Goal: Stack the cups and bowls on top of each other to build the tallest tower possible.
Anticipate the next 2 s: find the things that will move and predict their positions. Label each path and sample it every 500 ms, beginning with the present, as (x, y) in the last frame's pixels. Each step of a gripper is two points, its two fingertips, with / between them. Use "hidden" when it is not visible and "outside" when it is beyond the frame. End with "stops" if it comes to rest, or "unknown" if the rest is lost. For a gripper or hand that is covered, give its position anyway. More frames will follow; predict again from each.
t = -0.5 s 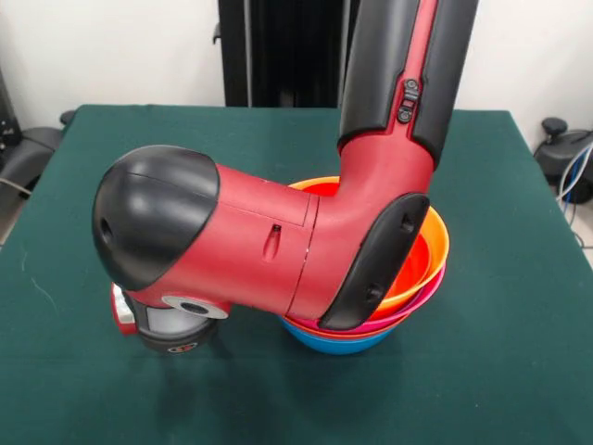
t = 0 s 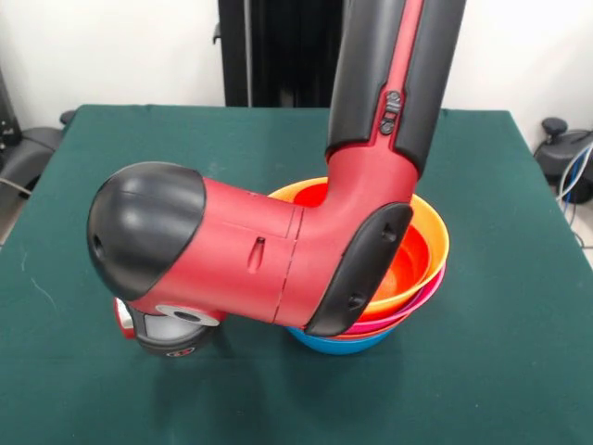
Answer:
robot gripper: (188, 327)/(212, 327) (181, 313)/(206, 315) (187, 307)/(211, 309) (193, 306)/(217, 308) (193, 306)/(217, 308)

